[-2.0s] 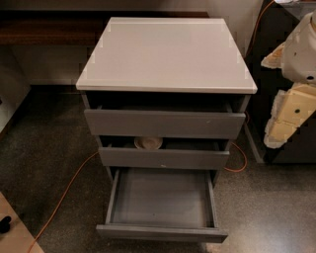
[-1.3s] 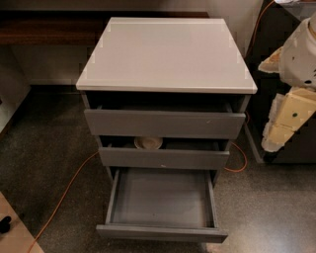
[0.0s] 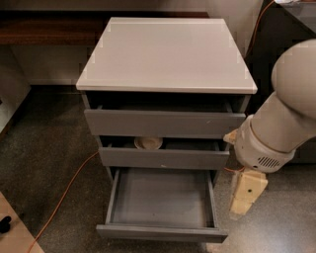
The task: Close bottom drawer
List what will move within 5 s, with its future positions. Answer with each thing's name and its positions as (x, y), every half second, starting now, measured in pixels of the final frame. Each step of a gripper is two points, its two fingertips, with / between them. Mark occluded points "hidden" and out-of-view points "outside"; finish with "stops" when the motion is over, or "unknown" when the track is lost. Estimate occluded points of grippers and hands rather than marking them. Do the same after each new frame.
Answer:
robot gripper: (224, 138)/(235, 216) (215, 160)/(222, 237) (209, 178)/(213, 251) (207, 181)/(212, 251) (199, 190)/(205, 251) (195, 200)/(198, 251) (191, 208)/(194, 251) (187, 215)/(188, 251) (183, 228)/(181, 251) (183, 239)/(182, 244) (184, 240)/(183, 244)

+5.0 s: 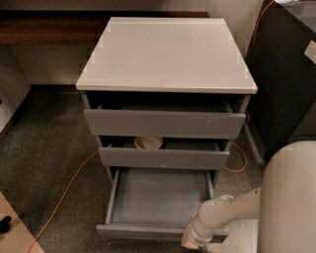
gray drawer: (162, 204) (162, 204) (162, 204) (162, 204) (162, 204) (162, 203) (162, 203) (162, 200) (162, 197) (162, 194) (162, 190)
robot gripper: (184, 240)/(183, 244) (184, 240)/(183, 244) (185, 240)/(184, 244) (187, 241)/(185, 245) (188, 242)/(187, 246) (190, 243)/(188, 247) (191, 242)/(190, 246) (191, 238)/(190, 242) (190, 234)/(189, 238) (189, 229)/(188, 233) (187, 223)/(186, 228)

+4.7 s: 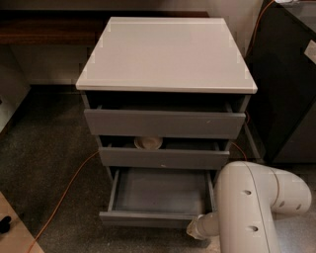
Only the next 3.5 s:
gray drawer: (162, 193) (162, 188) (162, 184) (162, 180) (162, 178) (162, 176) (162, 173) (162, 169)
robot gripper: (189, 227)/(187, 232) (187, 221)/(185, 225) (185, 215)/(183, 219) (184, 210)/(182, 214) (184, 207)/(182, 210) (184, 203)/(182, 207) (183, 199)/(181, 203) (180, 193)/(179, 197)

